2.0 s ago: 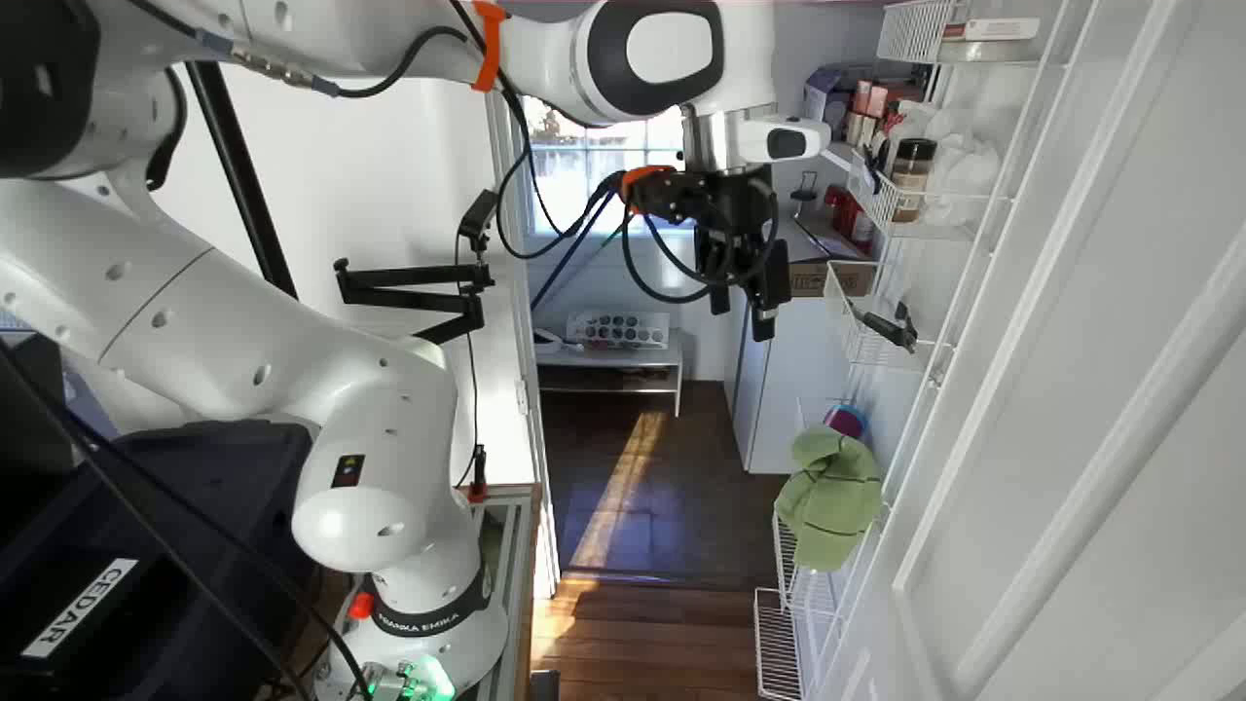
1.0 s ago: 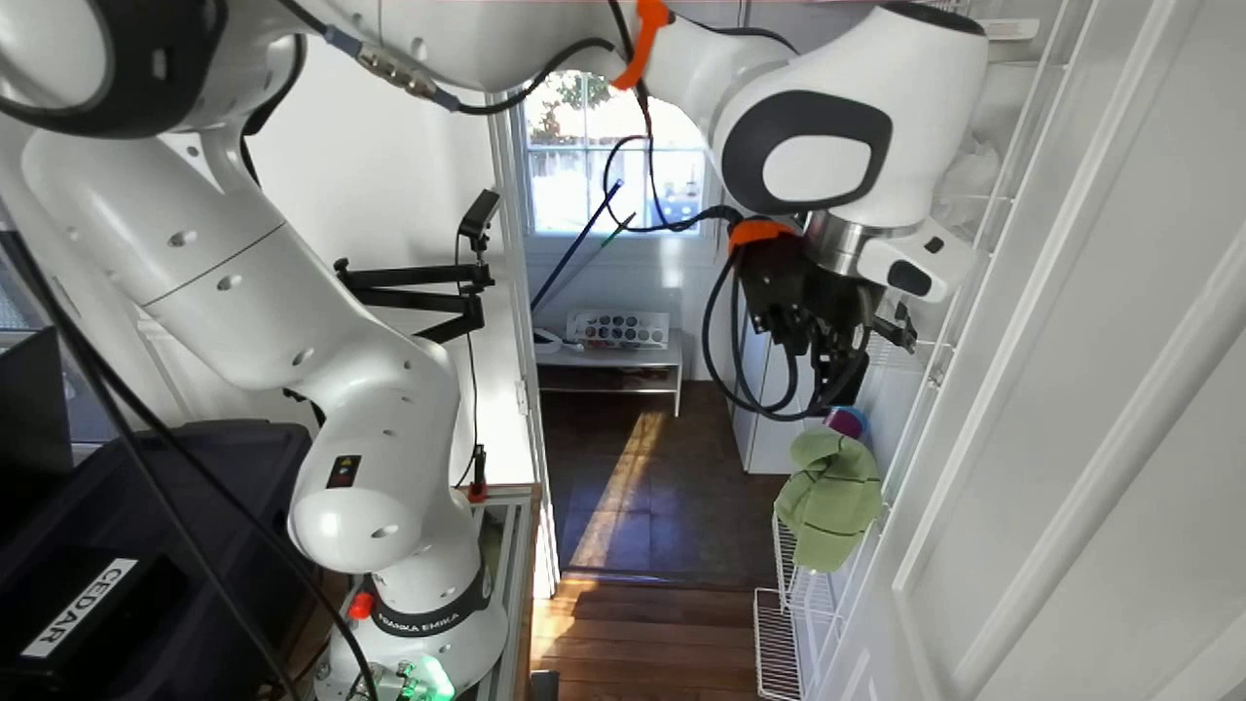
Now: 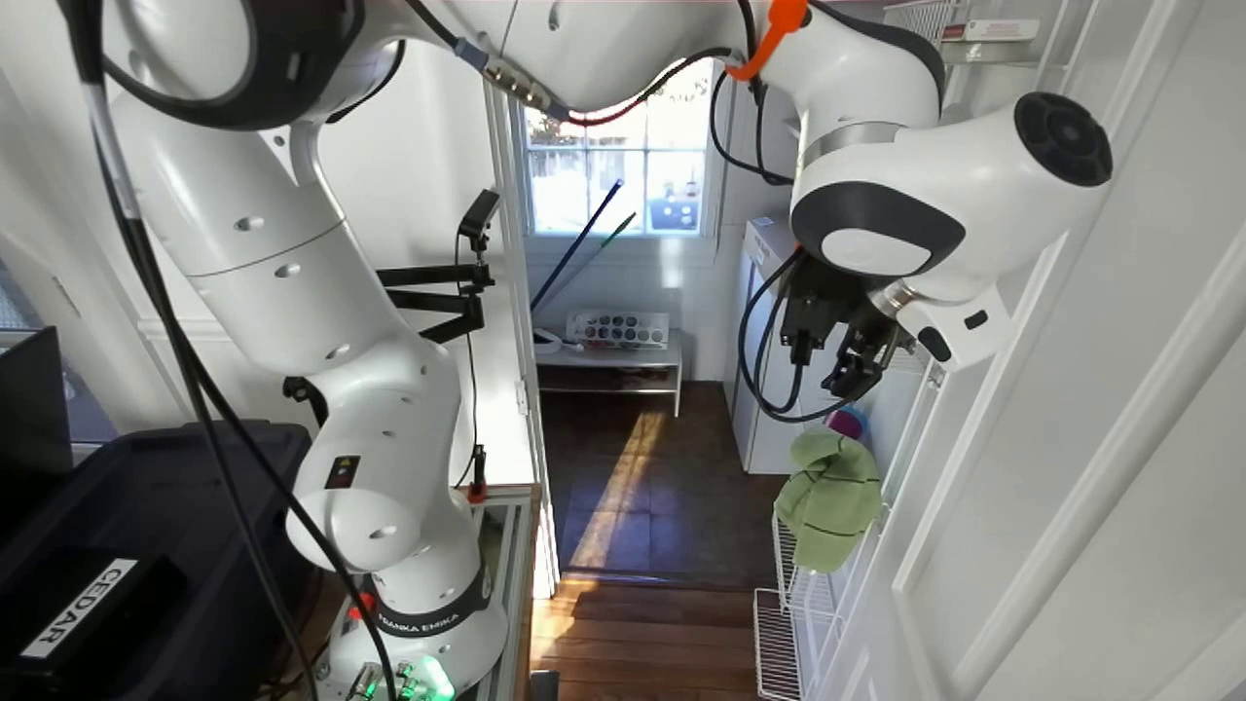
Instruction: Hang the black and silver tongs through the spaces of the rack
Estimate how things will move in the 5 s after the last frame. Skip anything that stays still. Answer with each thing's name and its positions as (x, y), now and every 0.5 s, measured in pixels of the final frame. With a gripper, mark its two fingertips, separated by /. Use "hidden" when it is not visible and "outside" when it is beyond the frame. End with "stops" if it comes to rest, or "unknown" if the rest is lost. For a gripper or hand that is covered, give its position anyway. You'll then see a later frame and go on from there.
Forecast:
gripper: (829, 387)/(839, 325) (840, 365)/(848, 298) (859, 370)/(861, 302) (876, 370)/(878, 303) (887, 365)/(891, 313) (894, 360)/(897, 322) (902, 347)/(904, 327) (911, 332)/(914, 312) (921, 312)/(925, 291) stops

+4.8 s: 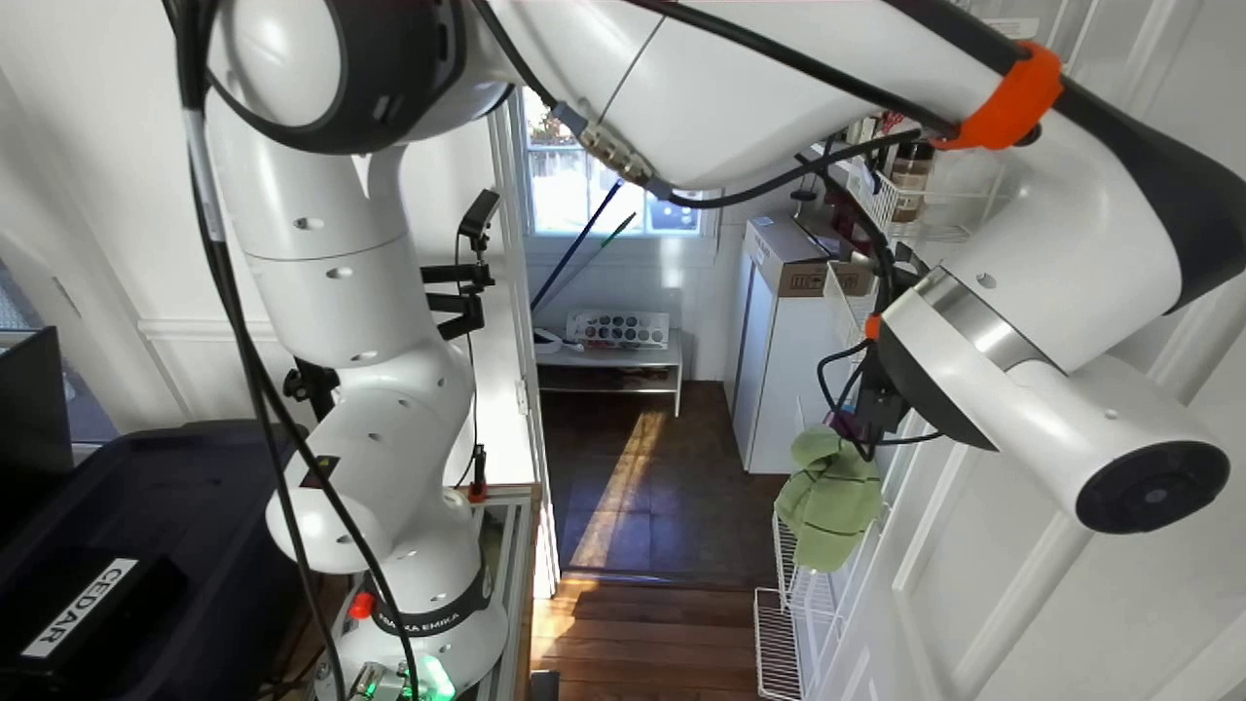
black and silver tongs: hidden hidden (848, 283) (847, 292) (871, 298) (889, 305) (883, 316) (873, 333) (864, 350) stops
gripper: (921, 304)/(927, 282) (913, 306)/(916, 282) (917, 291)/(916, 267) (942, 276)/(937, 251) (990, 277)/(983, 252) (999, 274)/(991, 249) (991, 269)/(980, 246) (998, 255)/(981, 235) (989, 250)/(969, 233) (1002, 250)/(974, 228) (1012, 278)/(961, 221)

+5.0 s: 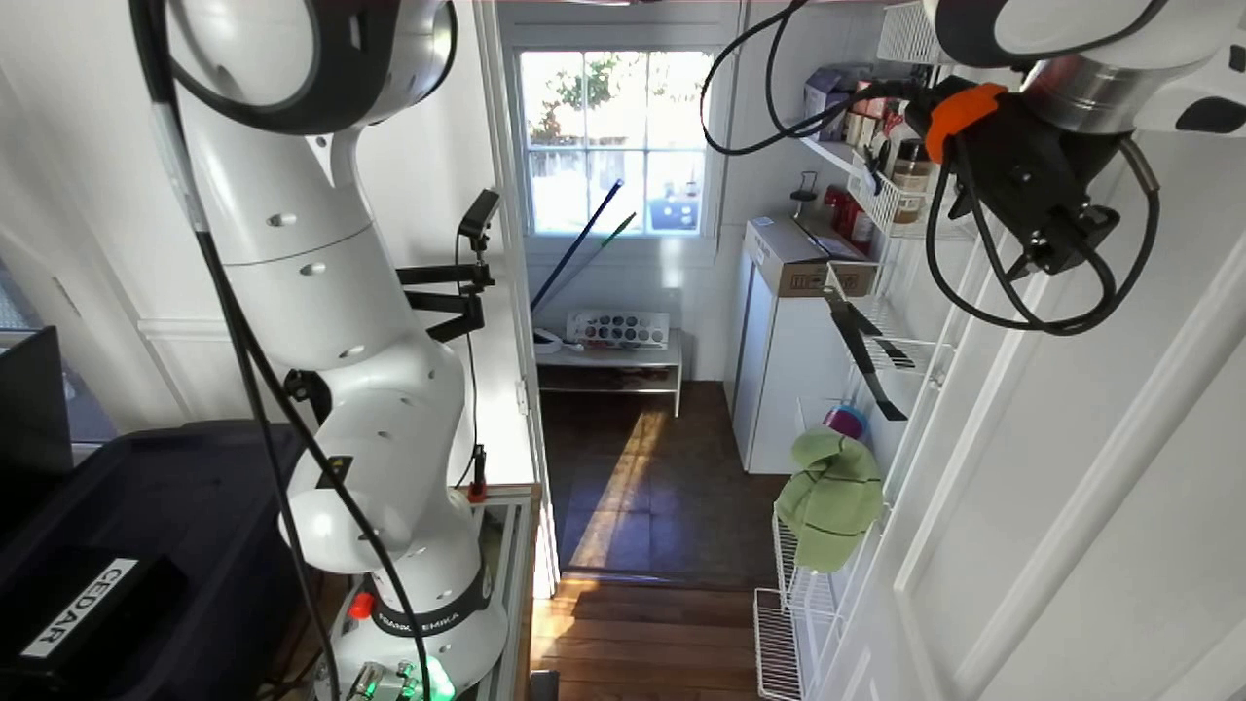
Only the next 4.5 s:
gripper: (1012, 278)/(961, 221) (941, 316)/(917, 249) (880, 314)/(881, 254) (824, 317)/(836, 261) (803, 322)/(818, 262) (812, 335)/(820, 287) (822, 303)/(823, 277) (831, 291)/(831, 291) (845, 302)/(846, 280) (894, 288)/(893, 228)

